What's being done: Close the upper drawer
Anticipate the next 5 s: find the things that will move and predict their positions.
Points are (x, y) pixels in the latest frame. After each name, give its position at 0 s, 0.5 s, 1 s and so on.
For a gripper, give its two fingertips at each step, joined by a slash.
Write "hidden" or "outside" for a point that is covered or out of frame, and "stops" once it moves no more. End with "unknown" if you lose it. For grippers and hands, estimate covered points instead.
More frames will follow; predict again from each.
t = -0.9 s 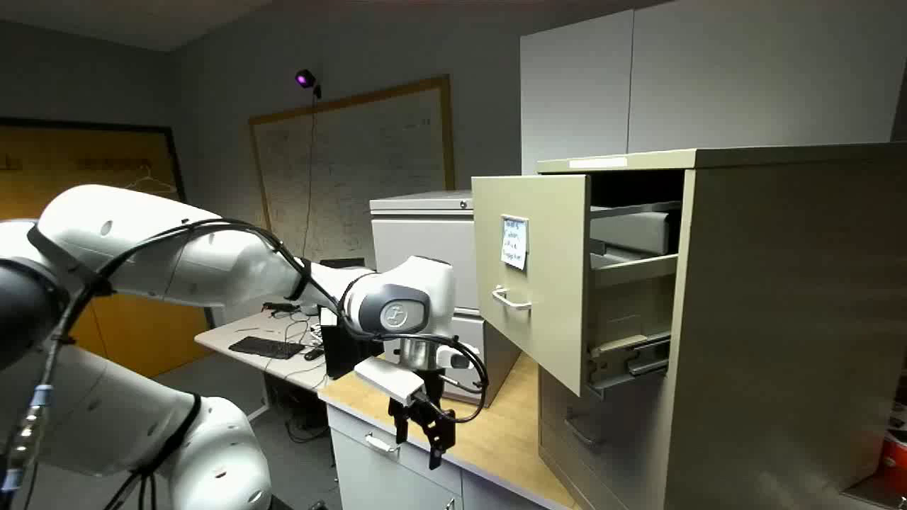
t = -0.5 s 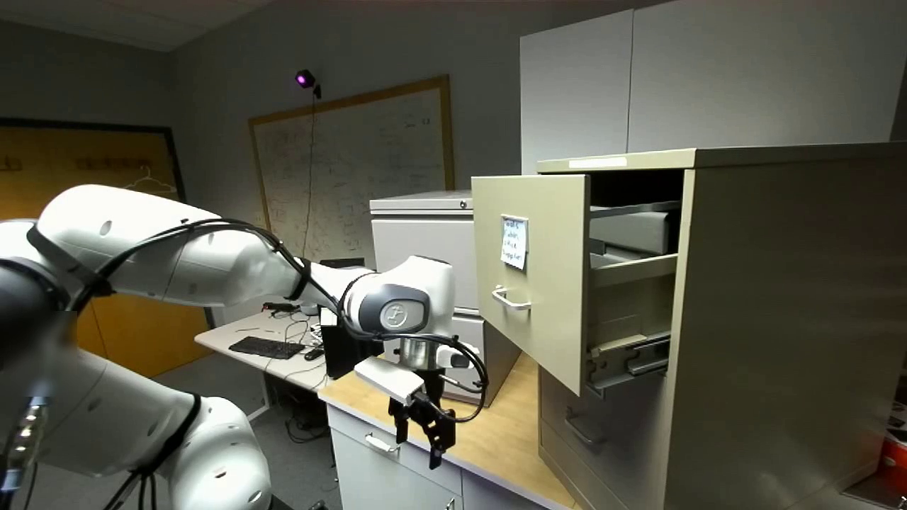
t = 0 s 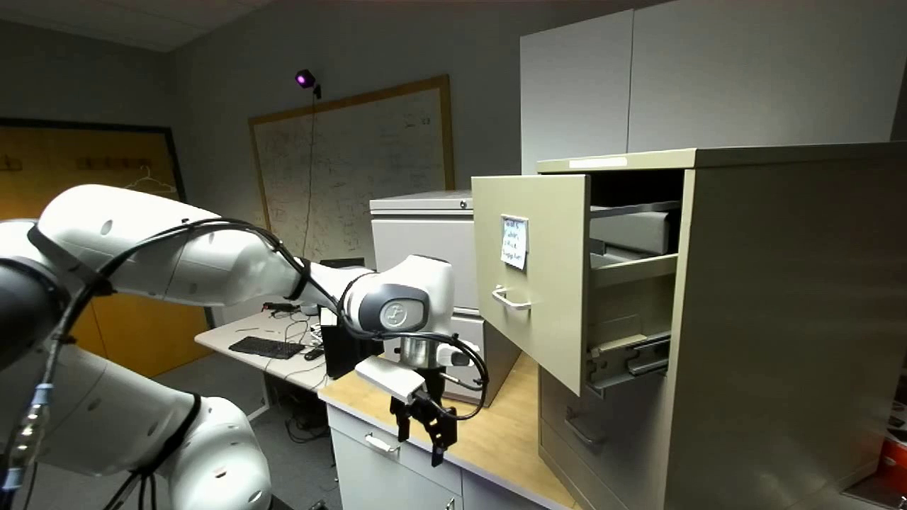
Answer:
beige filing cabinet drawer with paper label: (570, 275) (570, 275) (570, 275) (570, 275) (570, 275) (570, 275) (575, 274) (585, 271) (592, 270) (596, 268) (599, 267)
gripper: (435, 466)/(403, 442) (435, 445)/(404, 427) (436, 400)/(409, 389) (445, 355)/(435, 352) (457, 305)/(456, 305) (477, 265)/(477, 265) (496, 269)/(496, 269) (511, 267)/(511, 266) (524, 265)/(524, 265) (528, 268)/(528, 268) (532, 271)/(532, 271)

